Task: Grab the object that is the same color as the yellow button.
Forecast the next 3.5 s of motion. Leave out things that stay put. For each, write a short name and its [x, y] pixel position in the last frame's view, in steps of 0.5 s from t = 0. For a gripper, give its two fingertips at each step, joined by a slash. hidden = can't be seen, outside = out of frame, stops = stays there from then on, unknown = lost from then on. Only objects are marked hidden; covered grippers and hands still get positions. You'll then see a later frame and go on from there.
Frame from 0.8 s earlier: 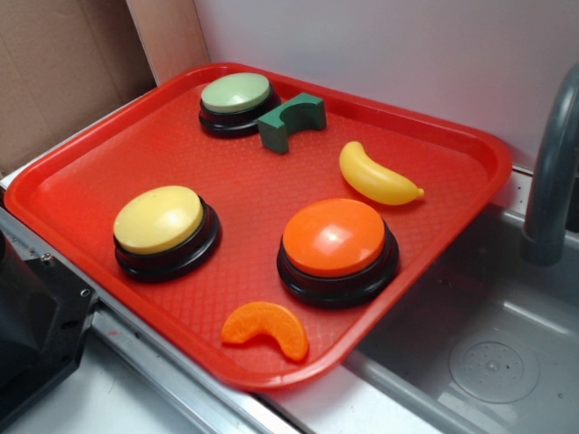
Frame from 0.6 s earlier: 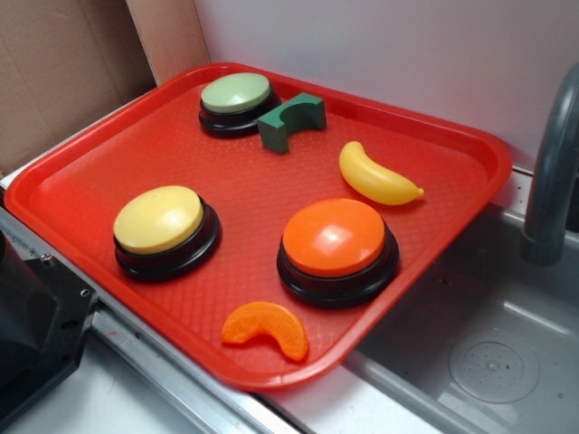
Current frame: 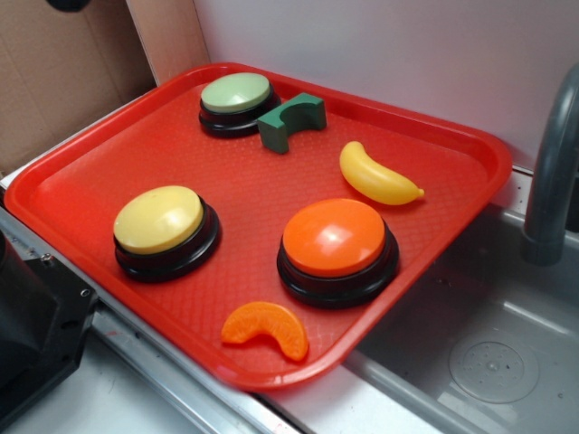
yellow toy banana: [375, 178] [375, 178] [375, 178] [375, 178] [375, 178] [380, 172] [343, 145] [246, 49]
robot's right gripper: outside outside/[192, 11] [344, 20]/[293, 77] [377, 112]/[318, 151] [384, 154]/[330, 189] [386, 169]/[347, 197] [346, 158]/[324, 185] [229, 58]/[228, 88]

